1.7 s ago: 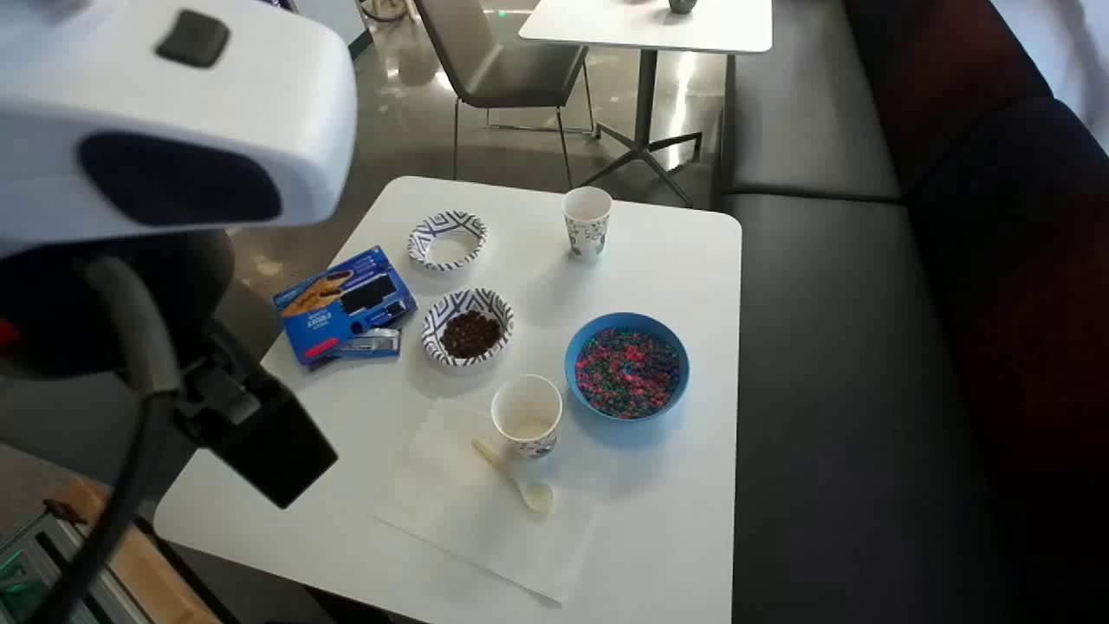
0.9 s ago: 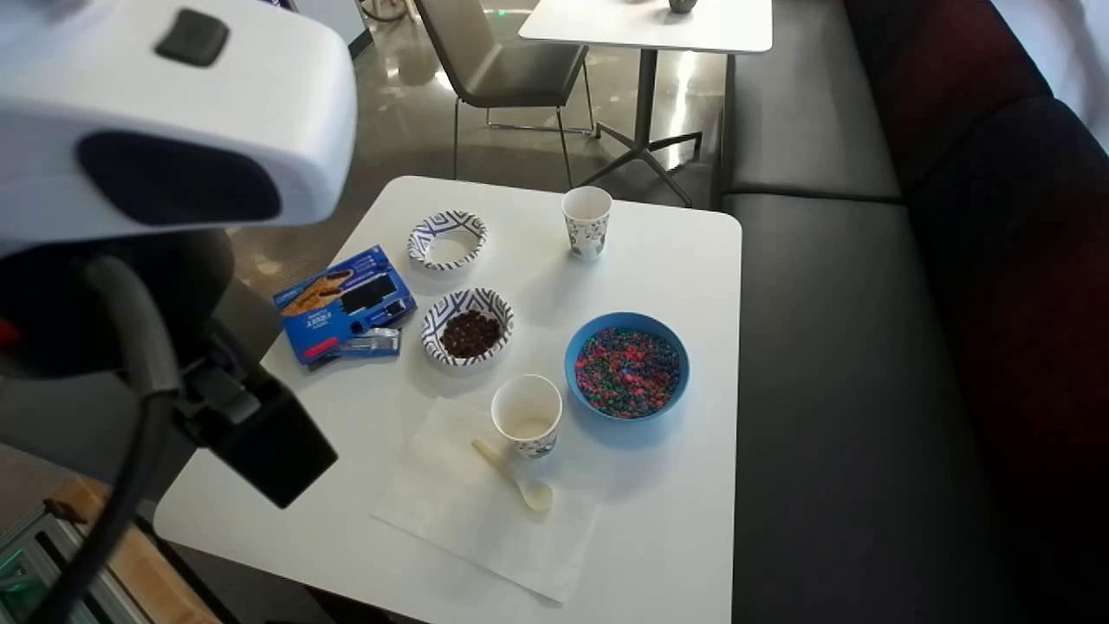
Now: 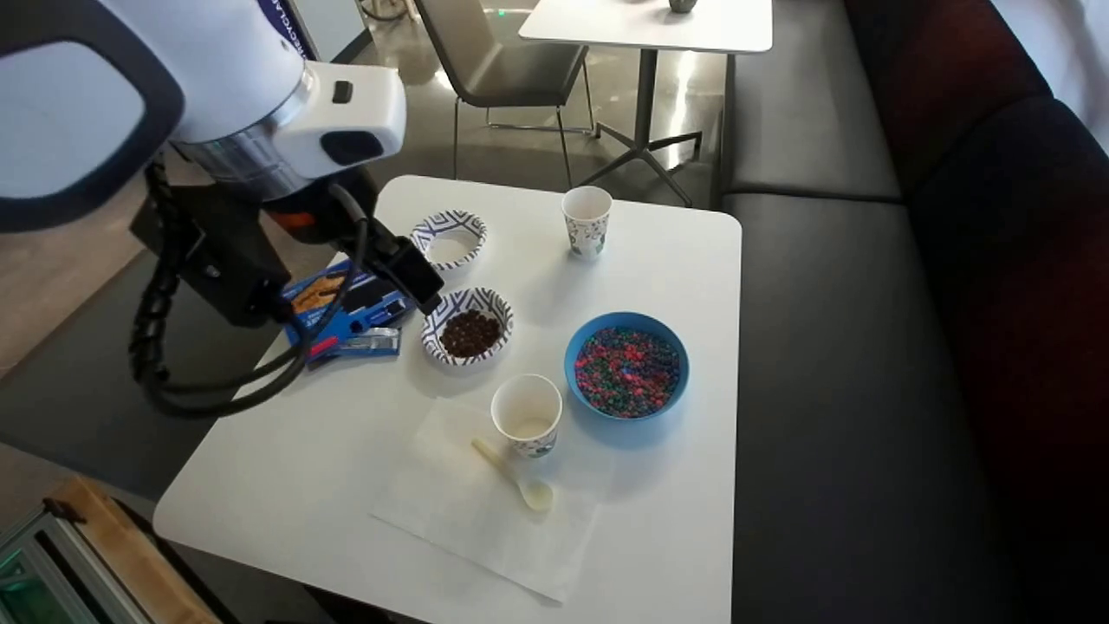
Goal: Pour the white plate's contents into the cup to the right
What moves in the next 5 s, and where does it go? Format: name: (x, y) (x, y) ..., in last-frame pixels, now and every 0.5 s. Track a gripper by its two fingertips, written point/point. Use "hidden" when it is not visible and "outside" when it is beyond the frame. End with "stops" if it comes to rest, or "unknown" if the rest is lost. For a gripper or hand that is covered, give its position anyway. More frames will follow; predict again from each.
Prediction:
white paper bowl with blue pattern: (468, 328) (468, 328) (468, 328) (468, 328) (468, 328) (468, 328) (468, 328) (467, 326) (463, 322) (459, 323) (443, 332)
dark brown coffee beans: (470, 335) (470, 335) (470, 335) (470, 335) (470, 335) (470, 335) (470, 335) (469, 333) (466, 329) (462, 328) (446, 339)
gripper: (434, 307)/(378, 271) (451, 318)/(405, 291) (447, 302)/(409, 279) (452, 307)/(425, 280) (455, 306)/(428, 279) (454, 314)/(426, 292) (467, 313)/(438, 294) (465, 313)/(440, 298) (452, 311)/(444, 307) (451, 308)/(449, 307) (429, 314)/(427, 312)

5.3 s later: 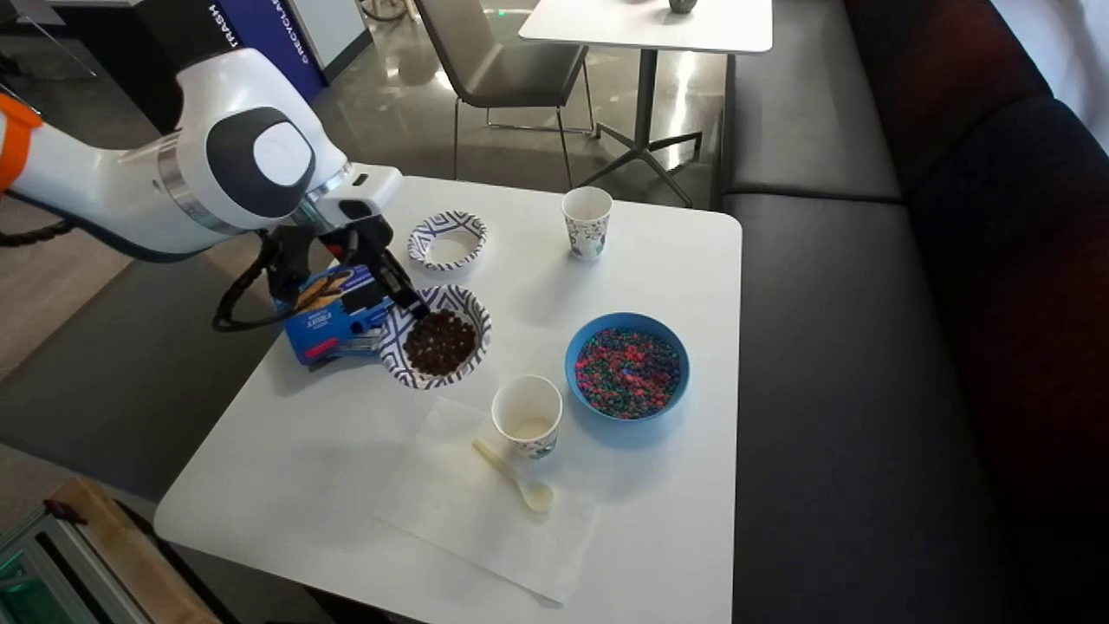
white paper bowl with blue pattern: (433, 336) (439, 344) (442, 350) (430, 352) (432, 335) (438, 314) (444, 293) (464, 329) (464, 350) (445, 355) (447, 354)
dark brown coffee beans: (438, 343) (443, 351) (446, 357) (435, 357) (438, 341) (444, 321) (450, 302) (471, 343) (470, 364) (455, 369) (457, 368)
gripper: (425, 315)/(424, 313) (430, 326)/(429, 324) (411, 331)/(408, 330) (400, 332)/(396, 331) (408, 312)/(405, 311) (417, 283)/(413, 282) (410, 274)/(406, 272) (431, 314)/(428, 312) (425, 332)/(421, 330) (400, 339)/(396, 337) (401, 337)/(396, 335)

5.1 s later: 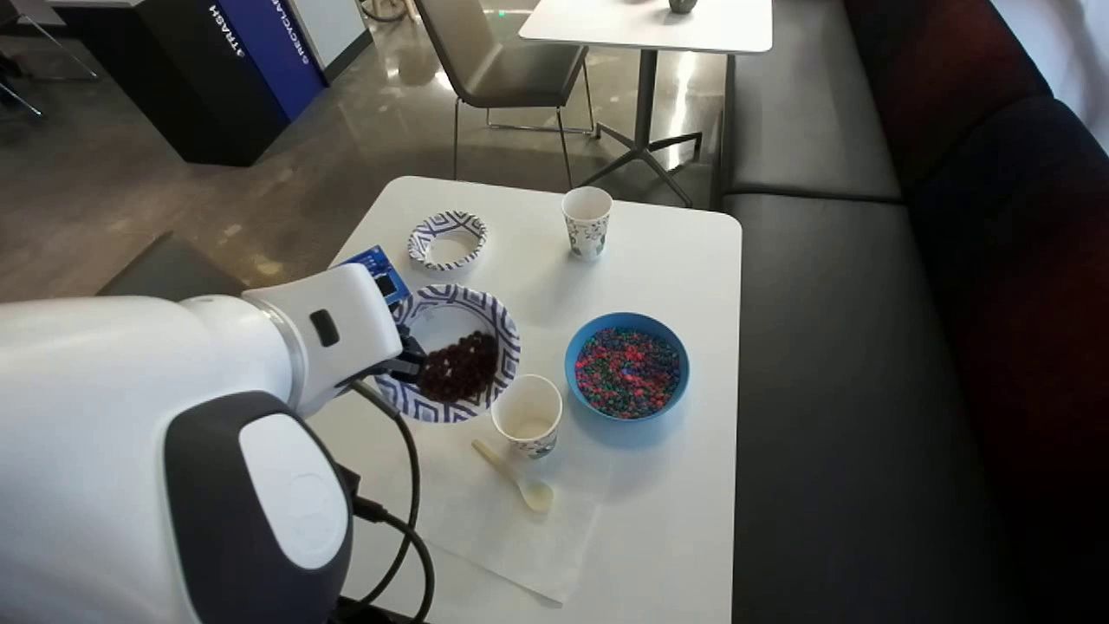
white paper bowl with blue pattern: (447, 354) (462, 350) (485, 355) (497, 356) (498, 353) (500, 351) (502, 347) stops
dark brown coffee beans: (457, 367) (469, 364) (492, 369) (506, 370) (511, 367) (514, 367) (518, 363) (514, 361) stops
gripper: (401, 336)/(396, 335) (411, 331)/(406, 329) (433, 339)/(429, 337) (446, 338)/(441, 336) (445, 334)/(440, 332) (449, 337)/(445, 335) (454, 337)/(449, 335) (446, 326)/(441, 324) (443, 335)/(438, 333) stops

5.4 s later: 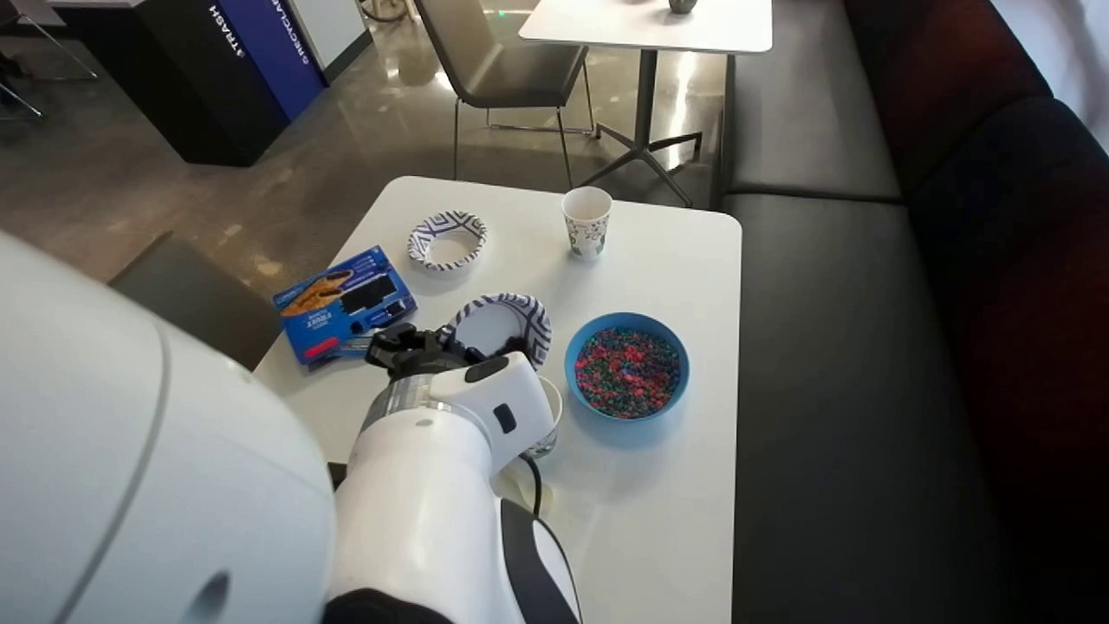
gripper: (445, 337)/(440, 336) (447, 342)/(442, 340) (443, 337)/(438, 336) (435, 335)/(430, 333) (440, 357)/(435, 356) (439, 360)/(434, 359) (433, 359)/(427, 358) stops

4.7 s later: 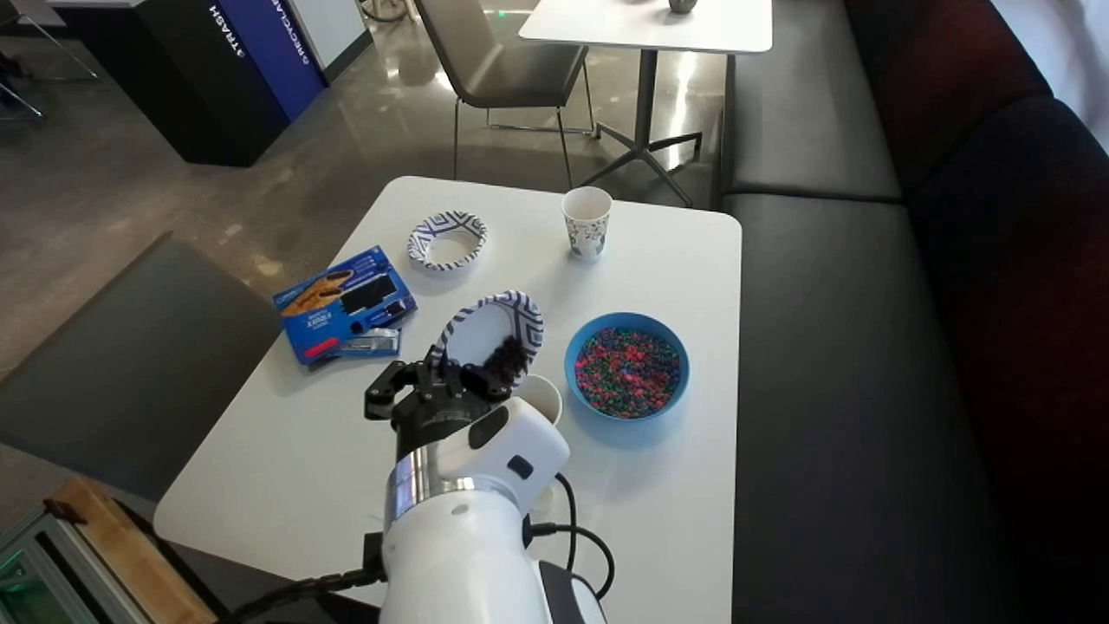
dark brown coffee beans: (504, 364) (499, 361) (497, 360) (494, 359) (494, 362) (514, 393) (530, 421) stops

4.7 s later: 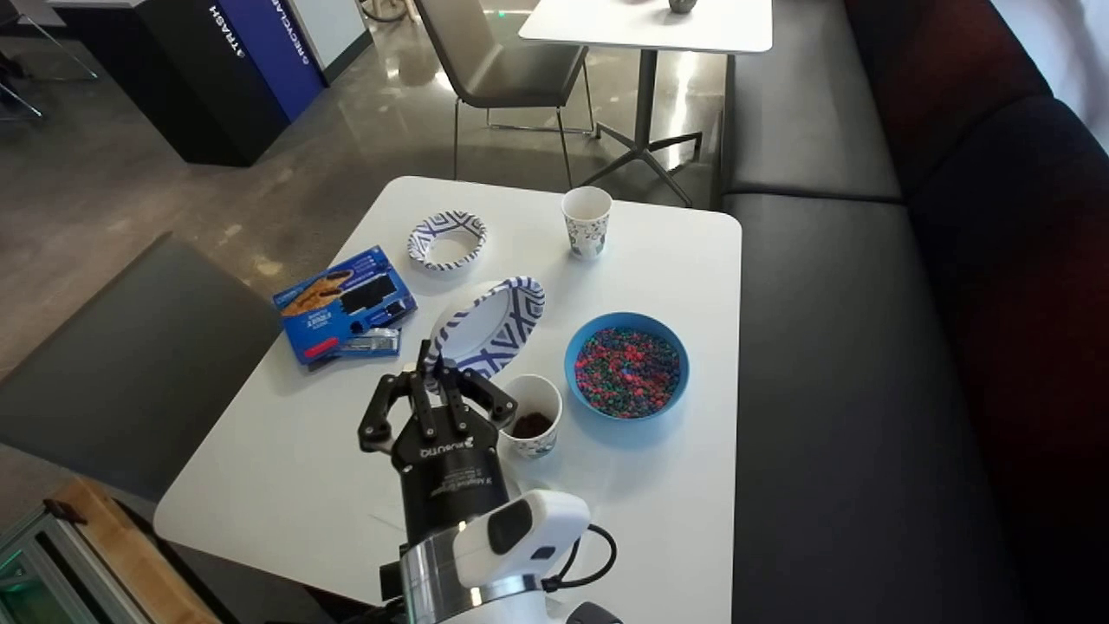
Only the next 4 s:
white paper bowl with blue pattern: (487, 329) (494, 322) (477, 289) (478, 311) (479, 332) (480, 346) (479, 333) stops
gripper: (427, 350)/(421, 350) (443, 337)/(438, 337) (432, 305)/(427, 305) (432, 323)/(428, 324) (439, 354)/(435, 354) (445, 364)/(441, 365) (456, 342)/(452, 344) (452, 338)/(445, 343) (399, 320)/(363, 347)

